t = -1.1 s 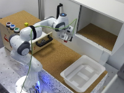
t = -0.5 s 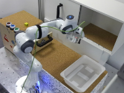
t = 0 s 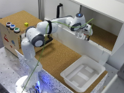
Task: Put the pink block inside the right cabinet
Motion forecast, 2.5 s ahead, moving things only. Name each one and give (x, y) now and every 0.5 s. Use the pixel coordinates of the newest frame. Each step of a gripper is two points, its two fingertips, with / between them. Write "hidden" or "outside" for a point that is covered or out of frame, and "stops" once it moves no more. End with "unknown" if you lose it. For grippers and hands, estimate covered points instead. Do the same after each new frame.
pink block: (86, 39) (91, 38) (92, 40) (92, 39) stops
gripper: (86, 35)/(83, 34) (91, 35)/(88, 34) (93, 34)/(90, 33) (93, 34)/(90, 33) (95, 34)/(89, 31) (93, 33)/(87, 30)

